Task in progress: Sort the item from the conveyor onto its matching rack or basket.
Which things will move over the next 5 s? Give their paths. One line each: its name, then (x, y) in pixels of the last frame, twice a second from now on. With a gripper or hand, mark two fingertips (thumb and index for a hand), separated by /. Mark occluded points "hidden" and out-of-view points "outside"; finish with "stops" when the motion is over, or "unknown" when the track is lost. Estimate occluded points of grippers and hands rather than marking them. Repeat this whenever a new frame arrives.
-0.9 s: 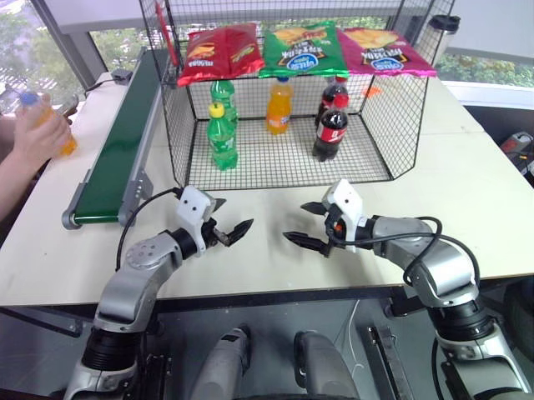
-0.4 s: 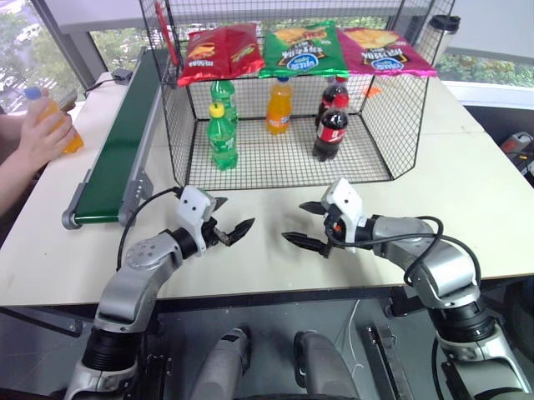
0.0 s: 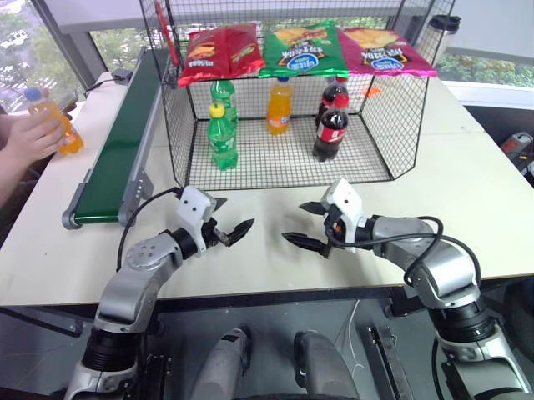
orange soda bottle: (55, 123) (58, 93) (134, 39) (130, 57) (122, 75) (110, 97) (97, 125) (76, 156) (72, 173) (179, 168) (249, 197)
left gripper: (228, 199)/(255, 218) (227, 199)/(255, 218) (227, 199)/(255, 218) (227, 198)/(255, 217) (224, 199)/(252, 220) (147, 177)/(184, 190) (74, 188)/(115, 188) (66, 177)/(108, 177) (72, 177)/(109, 174) (182, 168)/(210, 181) (253, 198)/(271, 219)
right gripper: (281, 233)/(299, 206) (280, 233)/(298, 206) (281, 236)/(298, 208) (281, 236)/(298, 208) (279, 240)/(293, 209) (270, 234)/(283, 200) (258, 232)/(270, 195) (259, 230)/(272, 194) (261, 231)/(275, 194) (256, 217)/(272, 180) (257, 212)/(273, 175)
human hand on the left: (45, 97)/(52, 112) (43, 71)/(67, 79) (121, 15)/(137, 17) (127, 33)/(145, 48) outside outside outside outside outside outside outside

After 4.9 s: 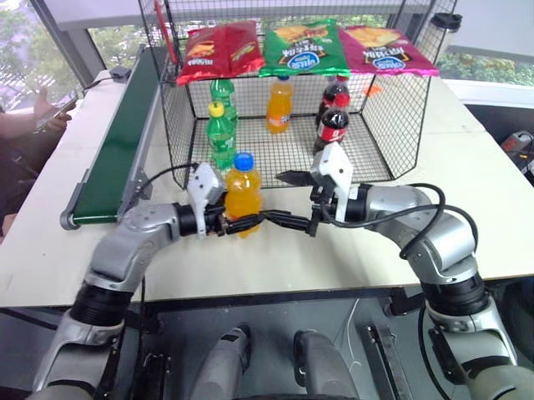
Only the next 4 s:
orange soda bottle: (244, 196) (270, 201) (270, 201) (271, 202) (278, 162) (279, 146) (280, 139) stops
left gripper: (249, 197)/(266, 217) (273, 205)/(289, 227) (274, 204)/(292, 225) (267, 191)/(291, 221) (230, 189)/(252, 219) (215, 187)/(243, 208) (205, 185)/(237, 200) stops
right gripper: (259, 212)/(275, 176) (250, 210)/(267, 173) (249, 203)/(265, 174) (249, 200)/(264, 174) (259, 154)/(281, 136) (264, 135)/(287, 121) (264, 121)/(294, 108) (263, 124)/(299, 108) (273, 138)/(305, 119)

